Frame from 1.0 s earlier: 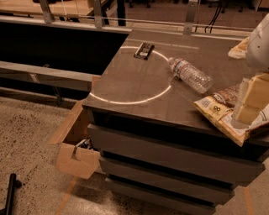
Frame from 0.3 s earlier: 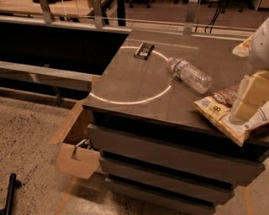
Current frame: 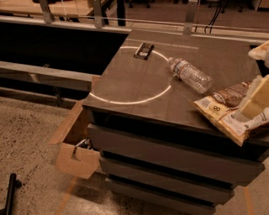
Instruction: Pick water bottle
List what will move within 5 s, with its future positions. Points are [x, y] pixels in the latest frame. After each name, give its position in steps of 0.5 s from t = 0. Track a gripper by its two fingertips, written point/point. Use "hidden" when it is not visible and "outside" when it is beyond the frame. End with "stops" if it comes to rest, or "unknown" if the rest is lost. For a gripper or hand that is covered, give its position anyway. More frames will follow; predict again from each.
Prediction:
robot gripper: [238, 118]/[250, 54] [233, 110]/[261, 60] [221, 93]/[257, 55] [219, 95]/[256, 59] [211, 98]/[249, 66] [199, 99]/[234, 70] [193, 98]/[226, 70] [189, 95]/[221, 69] [185, 91]/[216, 70] [188, 88]/[204, 74] [190, 84]/[201, 72]

